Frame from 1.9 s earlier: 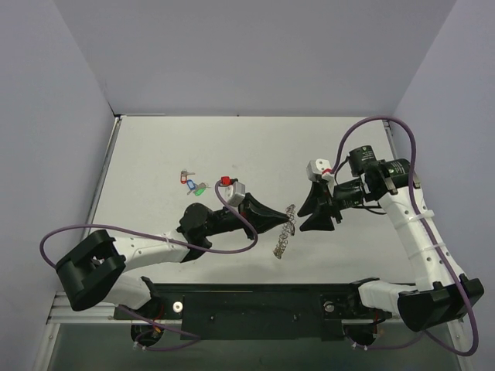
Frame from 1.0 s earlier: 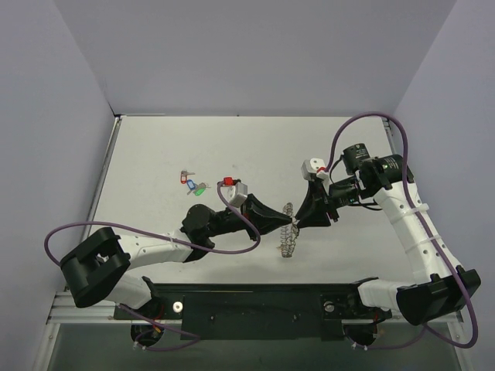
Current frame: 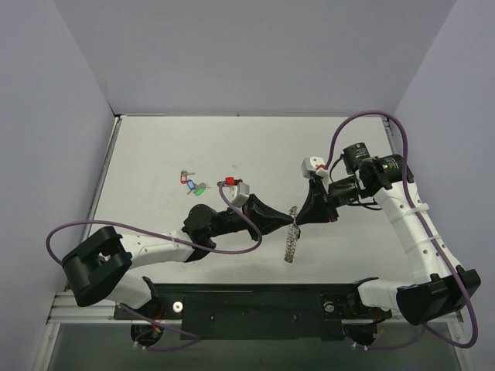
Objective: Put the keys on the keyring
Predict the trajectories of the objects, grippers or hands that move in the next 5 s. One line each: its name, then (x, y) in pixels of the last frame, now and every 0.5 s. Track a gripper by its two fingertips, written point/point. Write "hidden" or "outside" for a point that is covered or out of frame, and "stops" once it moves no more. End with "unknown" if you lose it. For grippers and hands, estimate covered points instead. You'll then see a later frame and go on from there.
large metal keyring with small rings: (292, 234) (290, 235) (290, 235) (291, 233) (292, 233) (291, 233) (291, 235) (289, 238) (288, 230) (287, 224) (286, 225)
key with yellow tag: (288, 259) (283, 260) (280, 260) (285, 257) (285, 254) (283, 257) (285, 257) (283, 261) (288, 253) (287, 248) (279, 249)
robot's left gripper: (293, 219)/(293, 219) (289, 212)/(290, 221) (288, 207)/(290, 220) (292, 215)/(292, 226) (295, 215)/(295, 221) (296, 217)/(296, 221) (296, 220)/(296, 220) (294, 224)/(294, 224) (288, 215)/(288, 215) (289, 210)/(289, 210) (289, 210)/(289, 210)
robot's right gripper: (296, 222)/(295, 220) (296, 221)/(296, 219) (297, 222)/(297, 221) (297, 223)/(297, 221) (297, 223)/(297, 221) (297, 223)/(297, 221) (297, 224)/(297, 222) (299, 220)/(299, 214) (295, 217)/(296, 210) (295, 215)/(296, 208) (294, 217)/(294, 214)

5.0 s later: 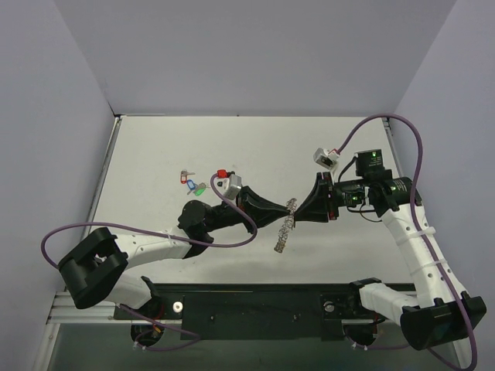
key with yellow tag: (278, 249) (284, 250) (269, 254) (280, 253) (283, 251) (275, 256) (274, 251) (273, 250) (272, 252) (284, 251) (279, 250)
robot's left gripper: (289, 210)/(289, 210) (289, 209)/(289, 209) (287, 208)/(287, 208) (286, 211)/(286, 211) (285, 212)/(285, 212) (283, 212)/(283, 212) (283, 211)/(283, 211) (281, 209)/(281, 209) (278, 207)/(278, 207) (286, 210)/(286, 210) (290, 212)/(290, 212)
robot's right gripper: (294, 217)/(294, 214) (293, 215)/(293, 214) (289, 214)/(289, 213) (289, 212)/(289, 210) (289, 211)/(290, 209) (288, 213)/(289, 211) (287, 214)/(287, 212) (287, 213)/(287, 211) (299, 216)/(301, 204) (297, 223)/(297, 211) (295, 218)/(294, 210)

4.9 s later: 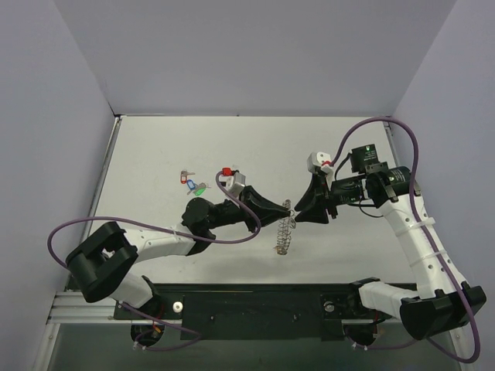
key with yellow tag: (279, 250) (278, 252) (285, 252) (283, 250) (282, 250) (282, 255) (282, 258) (284, 260) (283, 252) (284, 253) (287, 254)
robot's left gripper: (290, 212)/(290, 212) (291, 212)/(291, 212) (291, 213)/(291, 213) (287, 210)/(287, 210) (287, 210)/(287, 210) (290, 214)/(290, 214) (291, 215)/(291, 215) (292, 216)/(292, 216) (292, 214)/(292, 214) (291, 210)/(292, 215) (279, 188)/(284, 205)

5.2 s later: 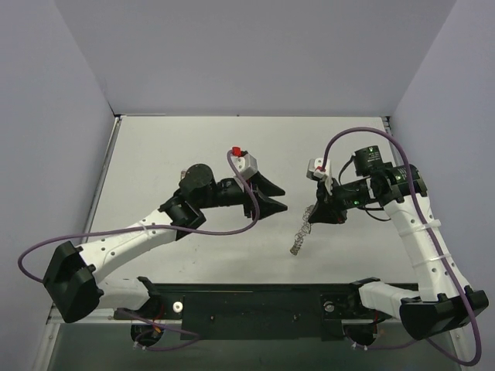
large metal keyring with small rings: (303, 230) (305, 235) (306, 241) (308, 238) (305, 238) (298, 230) (293, 223) (293, 221) stops
key with yellow tag: (293, 251) (295, 256) (296, 262) (306, 260) (305, 259) (294, 253) (283, 246) (285, 244) stops
robot's left gripper: (284, 193)/(287, 207) (303, 214)/(302, 224) (310, 217)/(309, 224) (313, 223)/(313, 224) (311, 225)/(311, 225) (297, 214)/(297, 214) (295, 206)/(295, 206) (295, 206)/(295, 206) (295, 206)/(295, 206) (292, 202)/(292, 202) (291, 201)/(291, 201)
robot's right gripper: (309, 220)/(309, 218) (315, 226)/(315, 224) (314, 226)/(314, 224) (314, 227)/(314, 225) (314, 226)/(316, 216) (310, 212)/(313, 204) (303, 210)/(306, 203) (302, 202)/(305, 197) (300, 201)/(302, 199) (299, 202)/(301, 200) (299, 210)/(299, 207)

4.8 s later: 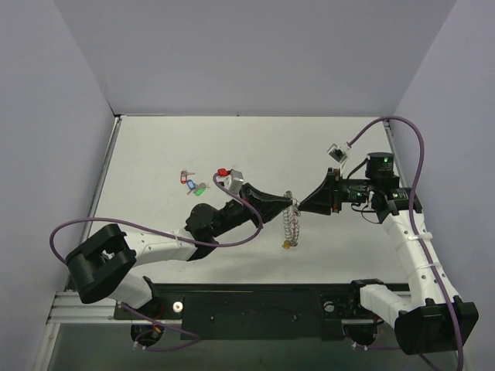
key with yellow tag: (287, 245) (288, 241) (289, 245) (289, 244) (289, 242) (287, 246) (281, 246) (279, 241) (273, 238) (277, 246) (290, 243)

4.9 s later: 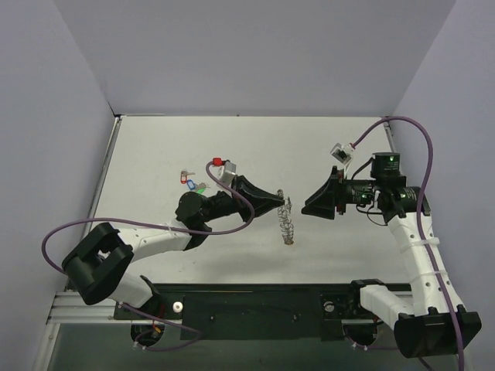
large metal keyring with small rings: (285, 216) (286, 220) (284, 223) (288, 224) (289, 225) (299, 229) (310, 237) (312, 240) stops
key with yellow tag: (289, 242) (294, 247) (272, 244) (280, 247) (279, 244) (298, 254) (296, 260) (304, 266) (301, 266) (297, 265) (293, 265)
robot's left gripper: (284, 200)/(284, 200) (284, 202)/(284, 202) (289, 207)/(289, 207) (293, 209)/(293, 209) (294, 209)/(294, 209) (282, 192)/(284, 207) (303, 214)/(304, 224) (312, 219)/(313, 228) (316, 222)/(316, 227) (317, 224)/(317, 225) (318, 226)/(318, 226)
robot's right gripper: (302, 209)/(305, 202) (300, 223)/(300, 209) (297, 220)/(296, 207) (296, 217)/(295, 210) (295, 212)/(295, 210) (304, 219)/(304, 217) (317, 227)/(318, 224) stops

